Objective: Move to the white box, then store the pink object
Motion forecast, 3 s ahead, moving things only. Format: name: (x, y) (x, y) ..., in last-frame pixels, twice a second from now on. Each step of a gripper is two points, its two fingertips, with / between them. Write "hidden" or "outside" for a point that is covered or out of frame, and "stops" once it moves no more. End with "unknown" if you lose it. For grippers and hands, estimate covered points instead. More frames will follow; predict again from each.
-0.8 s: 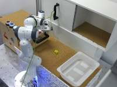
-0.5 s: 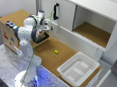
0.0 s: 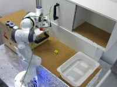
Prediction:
pink block: (41, 29) (46, 32) (52, 35) (63, 46) (73, 56) (77, 65) (78, 68)
gripper: (43, 27)/(41, 27) (46, 27)/(44, 26) (54, 34)/(52, 33) (66, 43)/(64, 42) (75, 56)/(74, 54) (79, 64)/(79, 62) (78, 67)/(80, 65)

